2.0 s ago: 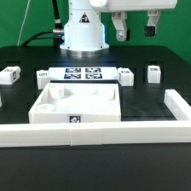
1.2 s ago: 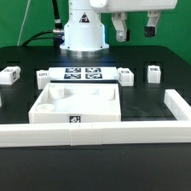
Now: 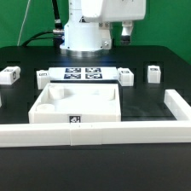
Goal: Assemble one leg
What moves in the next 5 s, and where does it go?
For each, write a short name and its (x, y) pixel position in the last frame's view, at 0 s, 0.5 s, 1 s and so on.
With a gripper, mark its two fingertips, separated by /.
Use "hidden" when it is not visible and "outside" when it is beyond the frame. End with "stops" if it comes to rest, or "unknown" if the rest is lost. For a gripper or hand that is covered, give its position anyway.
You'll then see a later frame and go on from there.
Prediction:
white square tabletop: (78, 103) (78, 103) (78, 103) (78, 103) (78, 103) (78, 103) (76, 105) (75, 106) (80, 106) (102, 107) (117, 107)
gripper: (109, 48)/(123, 45) (105, 53)/(116, 49) (103, 57)/(105, 51) (99, 61)/(101, 54) (83, 87)/(87, 77) (84, 99)/(88, 88) (85, 95)/(86, 91) (86, 94)/(86, 93) (87, 94)/(87, 92) (116, 95)/(116, 94) (120, 95)/(119, 94)

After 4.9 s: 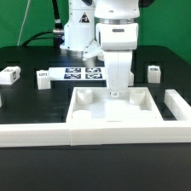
white square tabletop: (113, 107) (134, 107) stops
gripper: (116, 95)/(115, 94) (132, 95)/(132, 94) (132, 98)/(130, 91) (133, 102)/(128, 89) (133, 97)/(130, 85) (132, 77)/(130, 67) (127, 77)/(134, 68) (122, 71)/(145, 66) (134, 67)/(161, 65) (142, 67)/(169, 65) (143, 66)/(169, 64)

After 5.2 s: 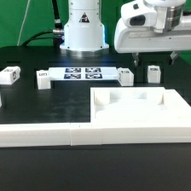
white table leg with markers: (154, 74) (154, 74) (154, 74) (154, 74) (153, 74) (154, 69) (156, 59) (158, 57) (157, 54) (157, 56) (164, 63)
gripper: (141, 65)/(167, 63) (142, 65)/(167, 64) (141, 70)/(164, 70) (141, 72)/(163, 72) (147, 72)/(157, 72) (148, 70)/(158, 69) (149, 55)/(159, 54) (149, 56)/(161, 54) (150, 56)/(162, 54) (149, 60)/(162, 58) (159, 64)/(174, 62)

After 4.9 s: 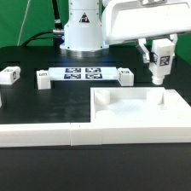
white table leg with markers: (161, 61) (174, 73) (172, 80) (172, 90) (173, 94) stops
gripper: (155, 62)/(169, 60) (164, 74)/(179, 72) (161, 82)/(177, 80) (163, 90)/(178, 87) (164, 96)/(179, 93) (158, 97)/(184, 92) (154, 98)/(188, 92) (155, 83)/(189, 77) (153, 85)/(188, 78) (150, 85)/(184, 76) (160, 89)/outside

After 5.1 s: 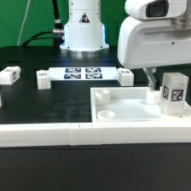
white table leg with markers: (174, 95) (175, 94) (175, 94) (172, 95) (172, 95) (172, 95) (172, 95) (172, 95) (172, 96) (169, 96) (169, 97)
gripper: (159, 89)/outside (167, 89)/(187, 86) (167, 89)/(183, 87) (164, 90)/(182, 90) (170, 89)/(184, 92) (164, 87)/outside (158, 86)/outside (151, 93)/(181, 86) (149, 94)/(176, 86) (156, 92)/(169, 88) (159, 91)/(176, 90)

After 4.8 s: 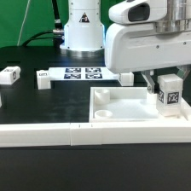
gripper: (158, 92)/(173, 90) (161, 91)/(178, 91) (168, 89)/(182, 92) (173, 88)/(186, 93) (157, 90)/outside (155, 86)/outside (156, 90)/(187, 82) (163, 88)/(180, 83) (164, 87)/(179, 84) (164, 87)/(181, 87) (166, 86)/(181, 89)

